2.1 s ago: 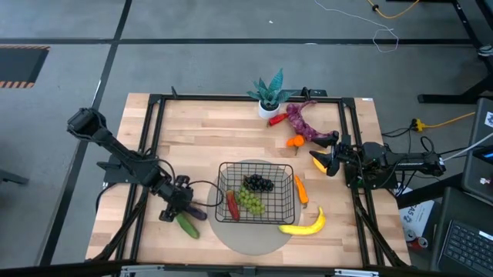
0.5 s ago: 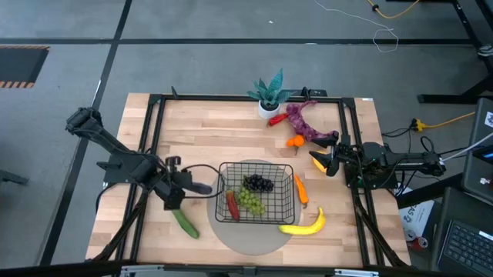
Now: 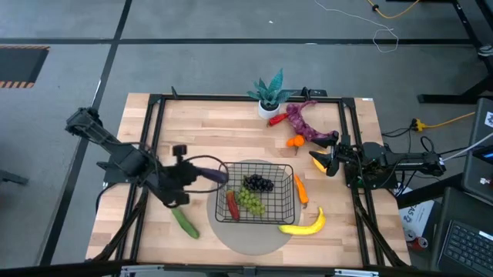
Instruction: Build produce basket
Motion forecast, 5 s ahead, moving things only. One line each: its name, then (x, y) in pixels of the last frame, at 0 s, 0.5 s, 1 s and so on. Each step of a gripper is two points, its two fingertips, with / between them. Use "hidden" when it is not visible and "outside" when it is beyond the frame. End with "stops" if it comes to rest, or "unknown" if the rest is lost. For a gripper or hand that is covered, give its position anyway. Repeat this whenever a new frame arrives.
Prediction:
purple eggplant: (209, 174) (243, 166) (260, 187) (265, 199) stops
green cucumber: (185, 222) (185, 222) (185, 222) (185, 222) (185, 222) (185, 222) (187, 222) (197, 226) (190, 226) stops
robot's left gripper: (204, 172)/(204, 172) (240, 164)/(240, 165) (241, 156)/(242, 166) (206, 166)/(207, 175) (183, 210)/(183, 219) (186, 220)/(182, 228) (190, 217)/(186, 225) (195, 218)/(194, 221) (184, 220)/(184, 220) (186, 205)/(186, 205) (184, 216)/(186, 223)

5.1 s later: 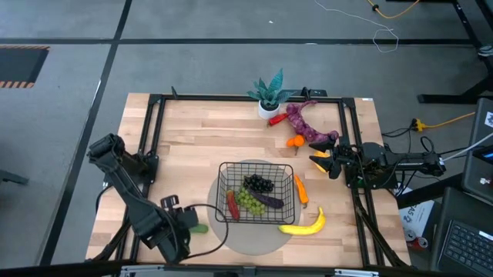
green cucumber: (189, 227) (189, 225) (190, 223) (193, 216) (206, 204) (245, 178) stops
robot's left gripper: (185, 219)/(187, 228) (185, 223)/(186, 234) (188, 223)/(189, 233) (183, 233)/(183, 237) (207, 199)/(208, 204) (246, 168)/(248, 179) (245, 163)/(248, 174) (212, 160)/(213, 171) (201, 143)/(202, 153) (196, 149)/(196, 159) (197, 157)/(196, 167)

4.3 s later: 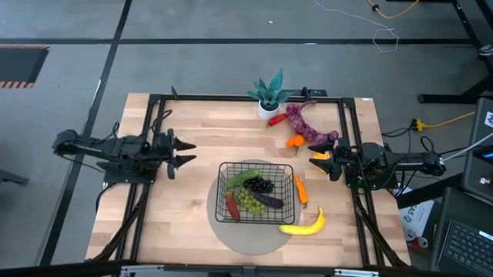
yellow starfruit: (322, 162) (322, 162) (322, 162) (322, 162) (322, 162) (322, 162) (322, 162) (322, 162) (324, 162) (316, 148) (292, 170)
robot's left gripper: (196, 146)/(197, 155) (197, 153)/(197, 162) (198, 161)/(196, 171) stops
robot's right gripper: (309, 160)/(308, 148) (309, 160)/(308, 148) (309, 160)/(308, 148) (326, 164)/(318, 151) (331, 131)/(336, 122) (320, 160)/(330, 153) (320, 165)/(331, 159) (318, 162)/(328, 156) (323, 161)/(324, 160) (316, 145)/(317, 144) (285, 177)/(285, 175)

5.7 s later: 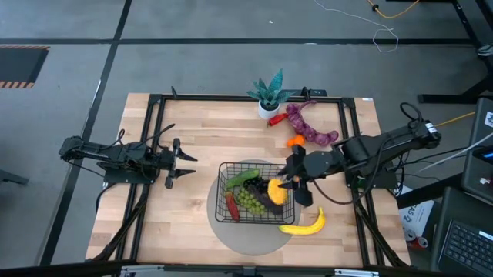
yellow banana: (305, 226) (305, 226) (305, 226) (305, 226) (306, 227) (307, 228) (310, 232) (313, 243) (295, 228) (278, 198) (270, 170)
robot's right gripper: (279, 187)/(278, 176) (308, 176)/(313, 167) (320, 182)/(327, 175) (312, 228)/(314, 219) (309, 235)/(308, 225) (309, 237)/(309, 227) (313, 240)/(313, 234) (325, 249)/(326, 242) (298, 250)/(294, 243) (282, 185)/(286, 179) (263, 174)/(266, 167)

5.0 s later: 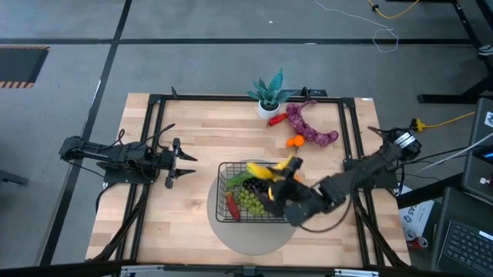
yellow banana: (270, 170) (268, 155) (264, 176) (261, 183) (260, 183) (259, 183) (251, 193) (246, 199) stops
robot's right gripper: (263, 174)/(266, 167) (266, 155)/(269, 149) (269, 189)/(269, 183) (266, 193)/(265, 186) (266, 193)/(265, 185) (264, 190)/(263, 181) (263, 193)/(263, 181) (283, 194)/(284, 183) (295, 170)/(299, 160) (301, 182)/(301, 171) (301, 177)/(301, 163)

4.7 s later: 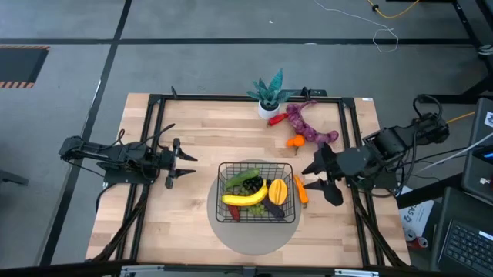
robot's right gripper: (304, 187)/(303, 175) (300, 175)/(302, 162) (301, 182)/(301, 168) (299, 180)/(300, 166) (299, 181)/(300, 167) (308, 153)/(315, 143) (305, 141)/(313, 133) (310, 131)/(317, 123) (313, 124)/(321, 117) (321, 152)/(327, 143) (312, 169)/(320, 164)

